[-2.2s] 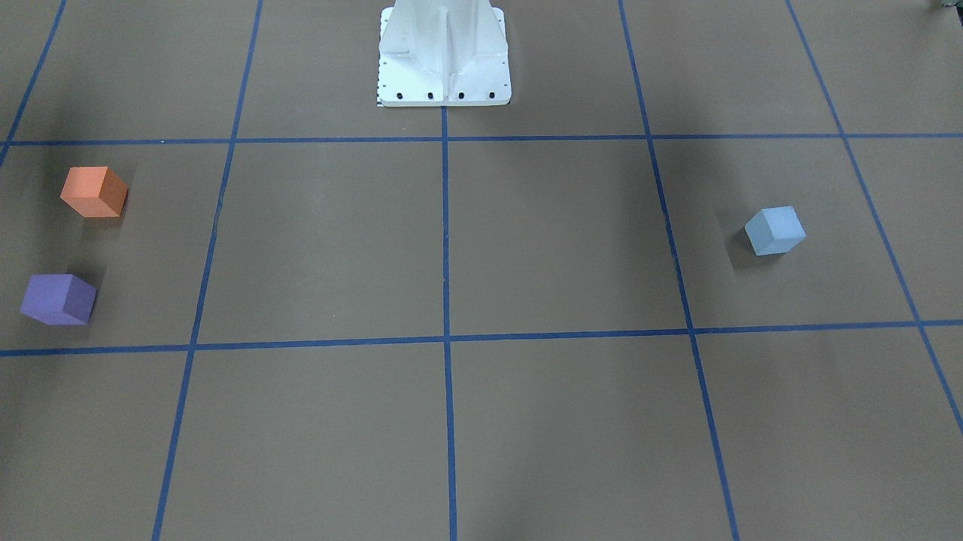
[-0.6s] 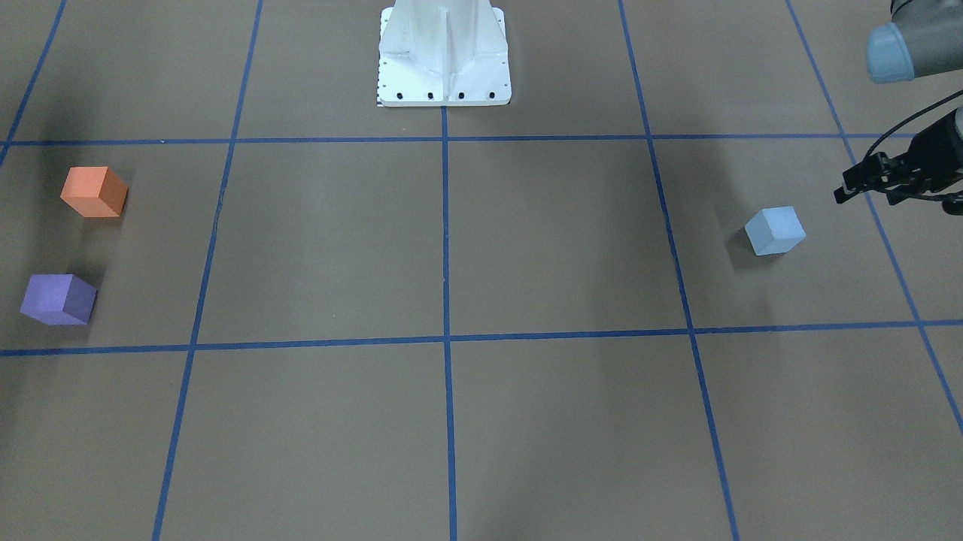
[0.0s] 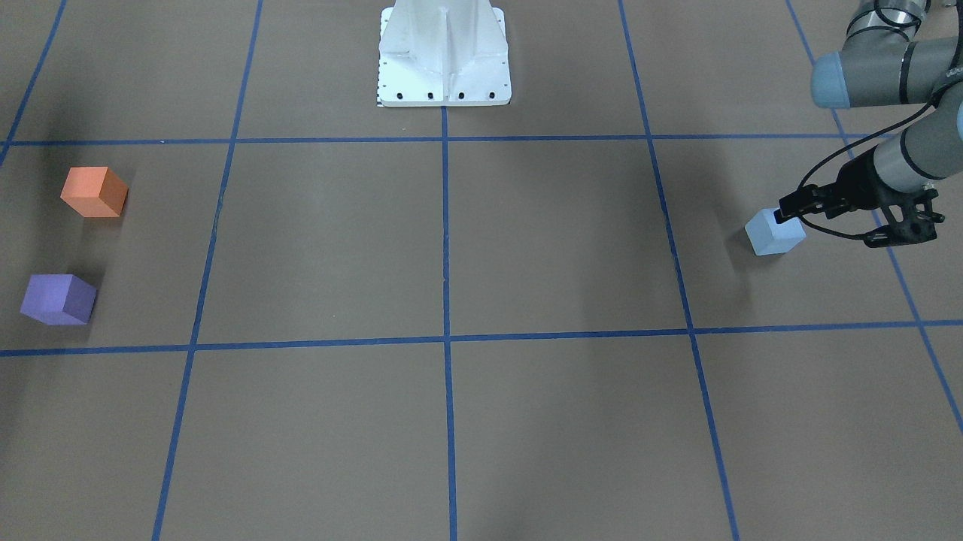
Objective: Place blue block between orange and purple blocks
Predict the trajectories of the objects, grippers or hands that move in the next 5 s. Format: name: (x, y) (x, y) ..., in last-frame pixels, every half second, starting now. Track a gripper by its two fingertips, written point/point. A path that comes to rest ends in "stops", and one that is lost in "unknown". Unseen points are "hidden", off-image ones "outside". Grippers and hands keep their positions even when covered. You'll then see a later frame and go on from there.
light blue block: (775, 230) (775, 230) (775, 230) (775, 230) (770, 230) (703, 228) (636, 226) (569, 224) (446, 230) (390, 234) (385, 235)
robot's left gripper: (824, 215)/(777, 218) (794, 215)/(747, 220) (801, 218)/(753, 224) (804, 224)/(756, 231) (796, 224)/(749, 230) (786, 225)/(742, 230) (739, 235)/(709, 236) (585, 222)/(554, 220) (446, 223)/(415, 220) (399, 231)/(369, 227) (400, 230)/(365, 227)

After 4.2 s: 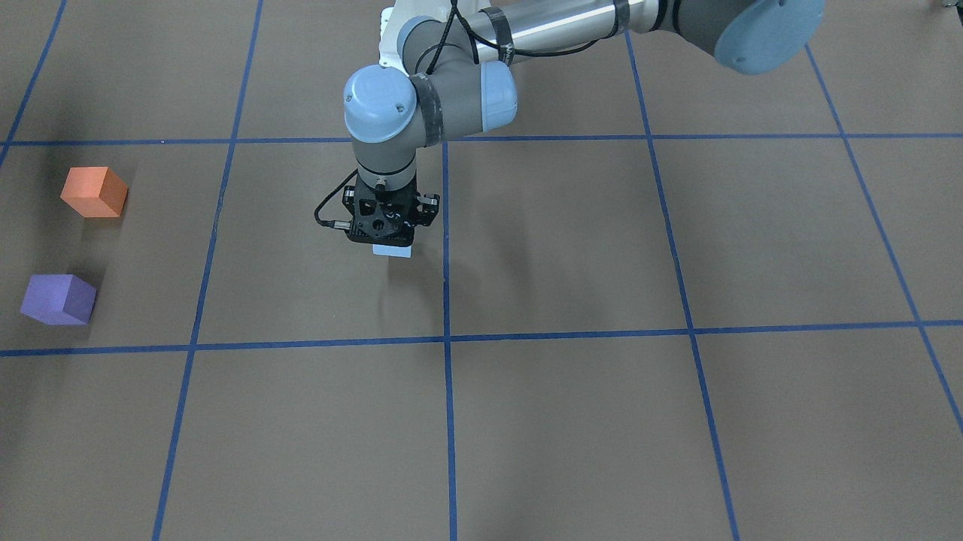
light blue block: (393, 233) (388, 234) (383, 235) (381, 236) (381, 236) (381, 236) (381, 236) (381, 236) (381, 236) (381, 236) (318, 234)
robot's left gripper: (413, 230)/(382, 227) (397, 231)/(368, 228) (404, 230)/(360, 226) (410, 224)/(353, 218) (528, 207)/(468, 201) (601, 205)/(542, 200) (610, 208)/(551, 205) stops
robot's right gripper: outside outside outside (43, 235)/outside (198, 241)/(144, 250) (352, 224)/(302, 227) (403, 218)/(353, 220) (409, 228)/(360, 230) (415, 237)/(366, 238) (412, 242)/(366, 243) (405, 245)/(373, 246)

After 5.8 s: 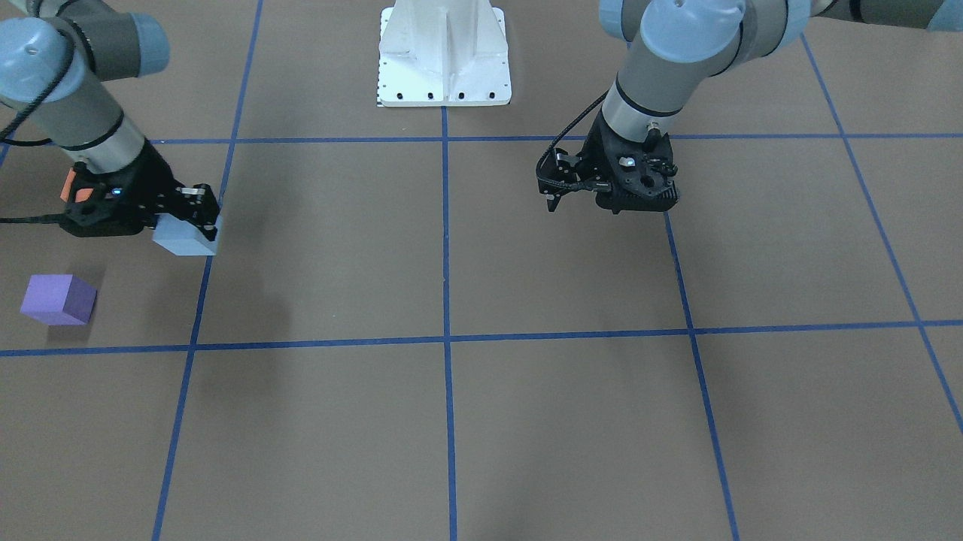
light blue block: (187, 231) (70, 223) (49, 231) (57, 237) (69, 240) (77, 239) stops
robot's right gripper: (221, 239)/(187, 241) (94, 230)/(59, 231) (80, 240)/(47, 242) (84, 247)/(51, 249) (102, 247)/(70, 250) (109, 247)/(77, 250) stops

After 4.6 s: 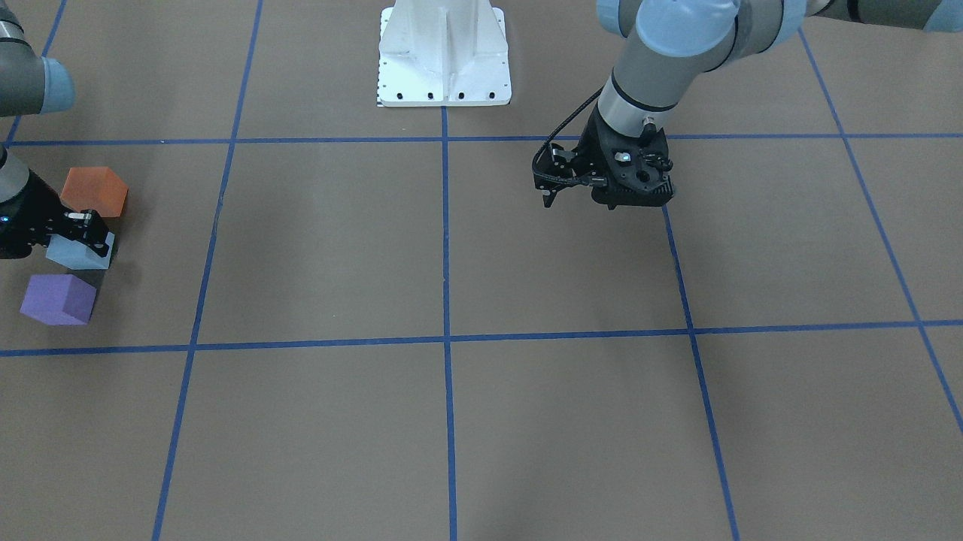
robot's left gripper: (606, 206)/(548, 203) (606, 206)/(548, 203) (606, 206)/(548, 203) (604, 203)/(546, 200) (616, 200)/(557, 195) (750, 189)/(690, 179) (958, 203)/(895, 187) outside outside stops
robot's right gripper: (110, 254)/(78, 255) (109, 254)/(77, 254) (109, 253)/(73, 253) (114, 249)/(62, 251) (65, 241)/(10, 244) outside outside outside outside outside outside

